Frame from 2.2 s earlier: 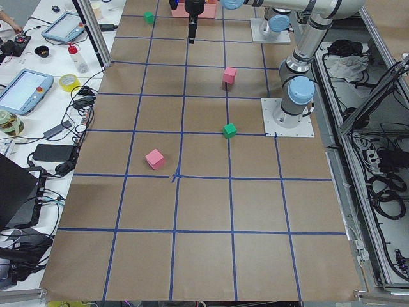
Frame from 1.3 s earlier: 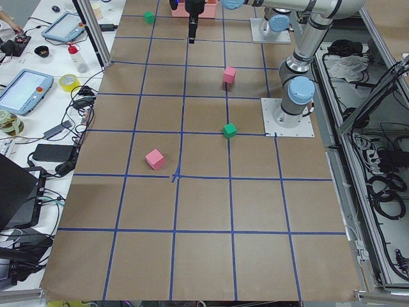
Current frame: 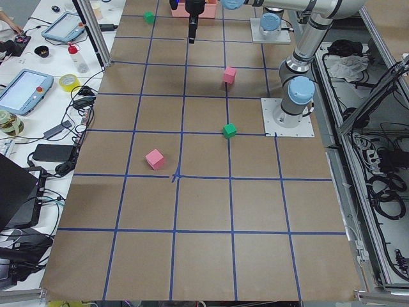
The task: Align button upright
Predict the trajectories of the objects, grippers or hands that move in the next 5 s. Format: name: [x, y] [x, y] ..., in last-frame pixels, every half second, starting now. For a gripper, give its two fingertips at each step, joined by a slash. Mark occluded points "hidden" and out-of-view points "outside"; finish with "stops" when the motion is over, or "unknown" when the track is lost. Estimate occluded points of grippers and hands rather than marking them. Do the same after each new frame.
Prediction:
robot's right gripper: outside outside outside outside [200, 2]/outside [201, 5]/outside [202, 7]/[196, 2] [201, 5]/[199, 3] outside outside outside

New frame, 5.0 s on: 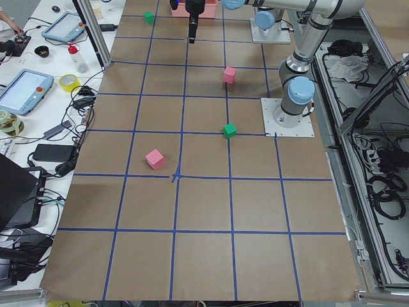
yellow-capped push button: hidden hidden [180, 17] [176, 31] [172, 44] [171, 50] [171, 57] [171, 63] stops
robot's right gripper: outside outside [175, 19]/[174, 15] [170, 35]/[170, 31] [165, 46]/[165, 43] [162, 56]/[162, 53] [163, 62]/[163, 59] [164, 64]/[164, 61] [165, 66]/[165, 63] [165, 65]/[165, 61] [169, 51]/[168, 42]

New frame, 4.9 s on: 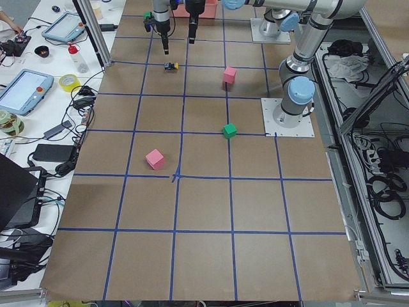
robot's left gripper: [191, 44]/[193, 31] [191, 44]/[193, 30] [192, 43]/[192, 29] [190, 36]/[191, 24] [185, 44]/[186, 31] [181, 54]/[181, 42] [182, 59]/[182, 48] [184, 66]/[183, 55] [184, 69]/[182, 59] [179, 69]/[178, 59] [177, 70]/[176, 60]
robot's right gripper: [167, 54]/[167, 46] [171, 37]/[169, 28] [174, 9]/[172, 0] outside outside outside outside outside outside stops

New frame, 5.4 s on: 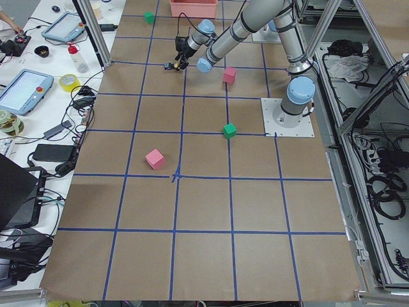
yellow-capped push button: [171, 66] [171, 66] [171, 66] [170, 65] [170, 64] [171, 61] [176, 61] [182, 63] [187, 65] hidden hidden
robot's left gripper: [177, 71]/[176, 61] [176, 70]/[175, 62] [176, 70]/[175, 62] [176, 69]/[175, 64] [175, 68]/[175, 63] [176, 64]/[175, 59] [181, 64]/[180, 59] [186, 63]/[185, 58] [193, 64]/[191, 59] [197, 61]/[194, 56] [199, 59]/[195, 55]

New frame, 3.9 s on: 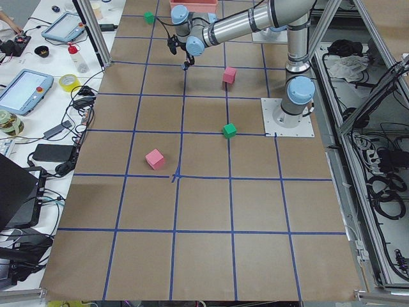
robot's left gripper: [193, 65]/[191, 59] [196, 61]/[193, 56] [199, 59]/[195, 55] [201, 63]/[196, 59] [200, 61]/[195, 58] [203, 63]/[198, 60] [205, 63]/[199, 60] [206, 63]/[200, 60] [206, 64]/[201, 61] [206, 65]/[199, 62] [206, 65]/[194, 58]

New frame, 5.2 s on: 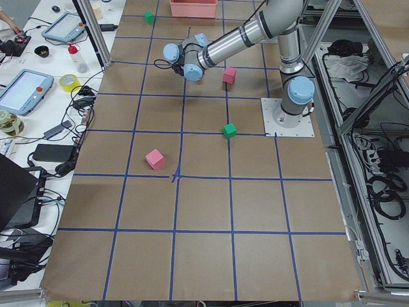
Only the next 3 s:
robot's left gripper: [202, 65]/[191, 56] [194, 69]/[184, 58] [192, 73]/[186, 60] [192, 62]/[191, 48] [191, 51]/[192, 39] [184, 43]/[186, 31] [184, 45]/[187, 33]

